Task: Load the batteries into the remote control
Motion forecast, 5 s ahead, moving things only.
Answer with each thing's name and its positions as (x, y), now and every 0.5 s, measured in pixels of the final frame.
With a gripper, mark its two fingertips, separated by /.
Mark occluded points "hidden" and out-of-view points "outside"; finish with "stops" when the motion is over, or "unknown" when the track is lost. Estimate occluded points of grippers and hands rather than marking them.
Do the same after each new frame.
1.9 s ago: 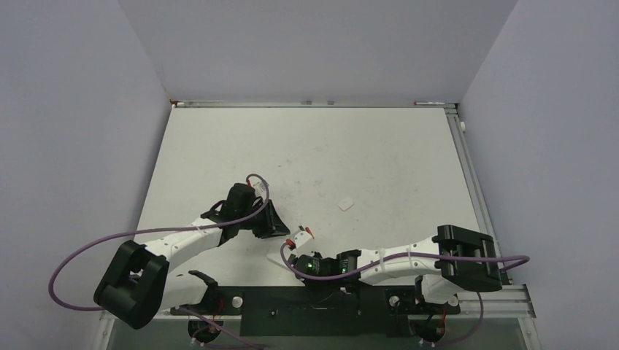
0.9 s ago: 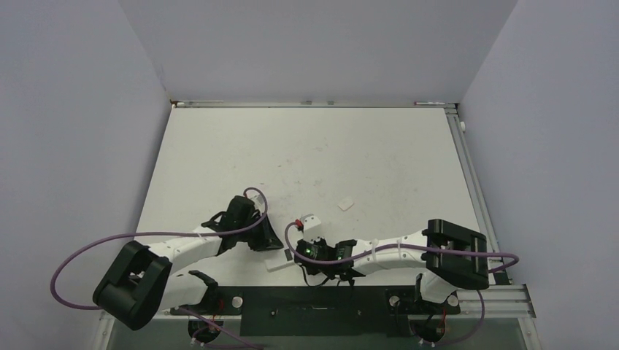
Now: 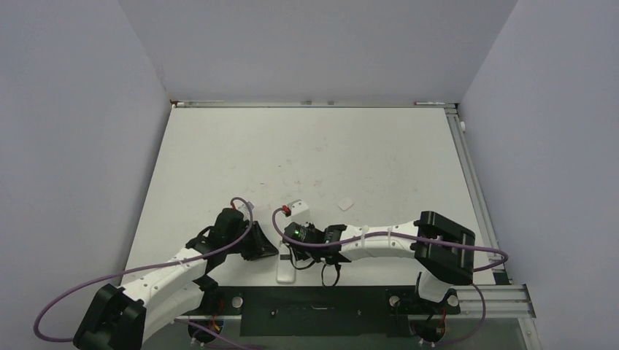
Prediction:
robot's left gripper: (274, 252)/(277, 250) (266, 250)/(277, 244) (262, 245)/(277, 237) (261, 245)/(276, 237) (260, 246)/(276, 237) (260, 246)/(276, 238) (261, 246)/(276, 238) (261, 246)/(276, 238) (264, 252)/(278, 244) (272, 252)/(278, 248) (279, 251)/(285, 247)
robot's right gripper: (295, 248)/(303, 244) (302, 238)/(310, 233) (300, 241)/(308, 237) (299, 238)/(307, 234) (300, 238)/(308, 234) (301, 235)/(309, 232) (299, 233)/(306, 229) (299, 232)/(302, 230) (303, 235)/(307, 233) (307, 237)/(310, 235) (311, 242)/(313, 240)

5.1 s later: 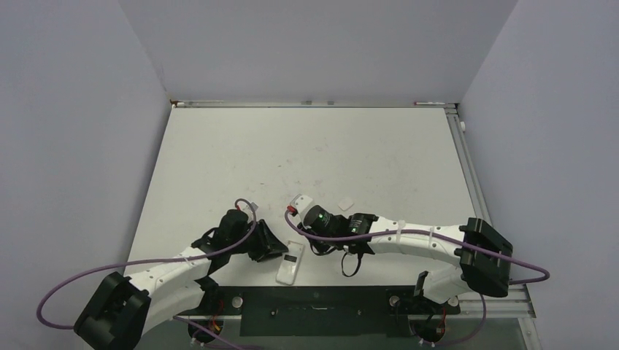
robot's right gripper: (311, 242)/(313, 239) (315, 247)/(317, 244) (313, 251)/(314, 248) (306, 250)/(307, 247) (304, 250)/(306, 247) (304, 251)/(306, 248) (304, 249)/(305, 246) (304, 250)/(305, 247) (303, 250)/(306, 246) (301, 250)/(307, 241) (301, 239)/(308, 231)

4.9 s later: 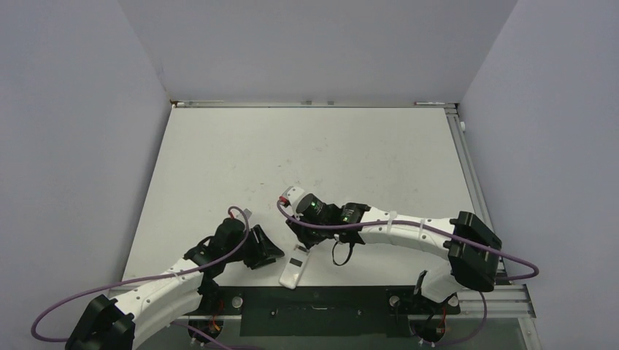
robot's left gripper: (275, 258)/(283, 253) (279, 266)/(287, 261) (285, 276)/(293, 272) (284, 271)/(296, 266) (273, 254)/(281, 250) (280, 249)/(283, 248) (282, 248)/(284, 247) stops
robot's right gripper: (300, 239)/(307, 231) (308, 243)/(316, 236) (310, 241)/(320, 234) (310, 238)/(321, 232) (305, 233)/(316, 229) (304, 239)/(314, 236) (300, 240)/(309, 237) (300, 241)/(309, 239) (301, 242)/(309, 240) (300, 246)/(306, 245) (301, 248)/(304, 247)

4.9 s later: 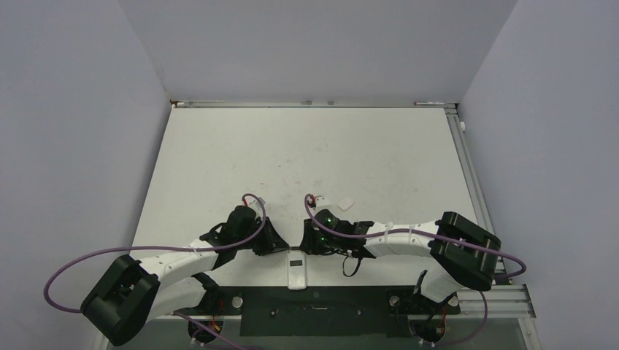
robot's right gripper: (300, 248)/(305, 246) (300, 248)/(303, 248) (299, 247)/(302, 246) (299, 246)/(302, 245) (298, 246)/(301, 245) (295, 247)/(298, 246) (295, 247)/(298, 245) (297, 239)/(306, 235) (310, 243)/(324, 235) (314, 243)/(328, 235) (318, 244)/(332, 237)

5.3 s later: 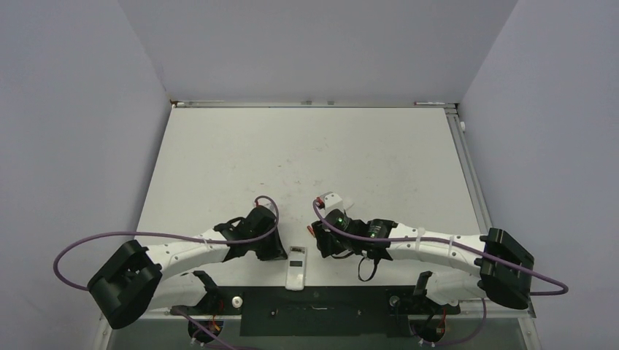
small battery: (297, 249) (310, 257) (319, 264) (319, 265) (319, 265) hidden hidden hidden (319, 264) stops
robot's left gripper: (286, 256)/(287, 256) (295, 253)/(296, 253) (306, 255)/(307, 255) (303, 251)/(304, 251) (292, 248)/(293, 248) (286, 250)/(288, 250) (287, 251)/(288, 251) (286, 252)/(288, 252) (286, 256)/(291, 256) (300, 281)/(305, 281) (302, 280)/(308, 280)
robot's right gripper: (319, 246)/(333, 238) (321, 246)/(335, 239) (330, 246)/(346, 240) (328, 259)/(342, 255) (318, 265)/(331, 262) (316, 263)/(327, 260) (318, 263)/(324, 262) (318, 264)/(326, 262) (316, 252)/(327, 249) (324, 242)/(336, 239) (330, 242)/(342, 239)

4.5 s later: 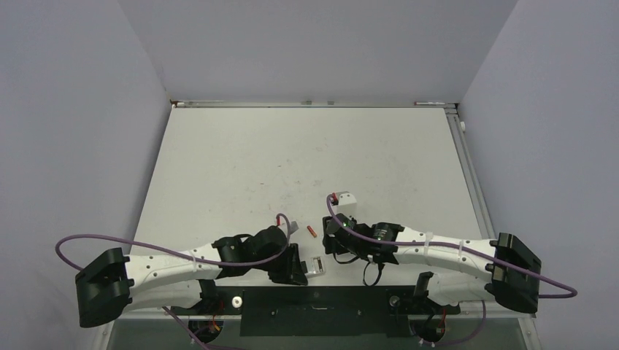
white remote control: (301, 269) (301, 268) (303, 267) (306, 255) stops
small red battery: (311, 231) (311, 231) (311, 231) (311, 231) (311, 231) (311, 231) hidden hidden hidden (324, 241) hidden
robot's left gripper: (301, 282)/(307, 282) (302, 280)/(308, 280) (302, 279)/(308, 279) (297, 265)/(302, 265) (289, 254)/(294, 253) (282, 250)/(286, 249) stops
robot's right gripper: (324, 242)/(337, 239) (330, 242)/(342, 239) (328, 238)/(340, 235) (317, 234)/(329, 230) (308, 228)/(320, 224) (305, 227)/(316, 223) (311, 226)/(321, 222) (319, 224)/(329, 220) (330, 228)/(340, 225) (332, 238)/(343, 235) (325, 236)/(336, 231)

